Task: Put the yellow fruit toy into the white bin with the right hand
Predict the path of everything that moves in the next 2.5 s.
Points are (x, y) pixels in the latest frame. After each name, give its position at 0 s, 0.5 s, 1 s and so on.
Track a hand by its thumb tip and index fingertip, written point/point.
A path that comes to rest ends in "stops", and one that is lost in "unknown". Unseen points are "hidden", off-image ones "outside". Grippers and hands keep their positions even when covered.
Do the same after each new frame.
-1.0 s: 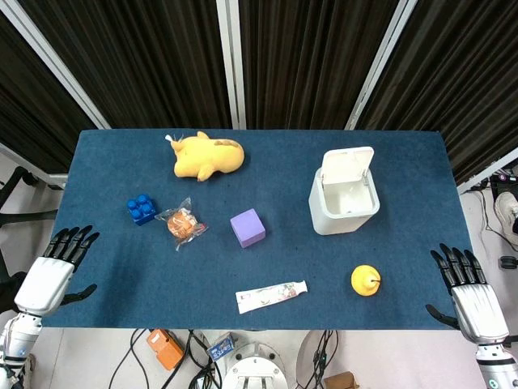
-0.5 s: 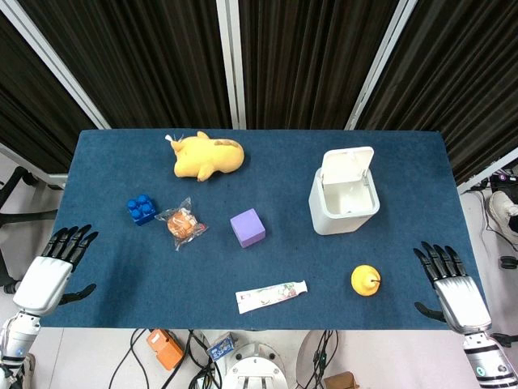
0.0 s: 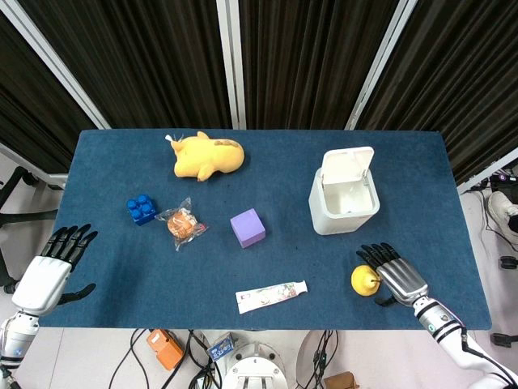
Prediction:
yellow toy pear: (366, 280) (367, 275) (387, 218) (355, 192) (334, 210) (335, 211)
left hand: (96, 284)/(97, 232) (93, 285)/(94, 233) (91, 284)/(91, 231) stops
right hand: (376, 301)/(357, 252) (370, 291)/(359, 258) (383, 236)/(380, 199) (359, 211)/(355, 160) (384, 235)/(383, 183) (432, 300)/(439, 249)

